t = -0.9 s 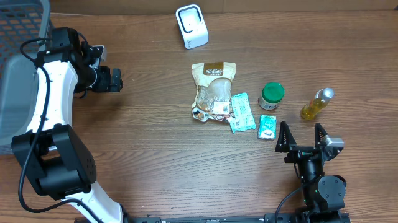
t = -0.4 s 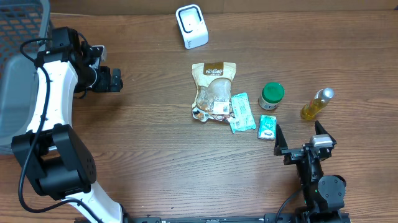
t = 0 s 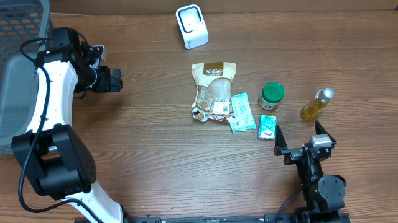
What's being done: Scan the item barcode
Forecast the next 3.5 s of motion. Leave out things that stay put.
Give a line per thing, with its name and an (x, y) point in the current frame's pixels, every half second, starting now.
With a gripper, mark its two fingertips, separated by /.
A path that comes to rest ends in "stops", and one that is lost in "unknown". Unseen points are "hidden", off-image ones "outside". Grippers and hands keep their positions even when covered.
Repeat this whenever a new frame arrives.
robot's left gripper: (95, 86)/(122, 85) (96, 78)/(125, 79) (53, 80)/(104, 88) (56, 98)/(107, 103) (53, 136)/(111, 134) (80, 123)/(120, 120) (95, 133)/(128, 129) (95, 133)/(128, 129)

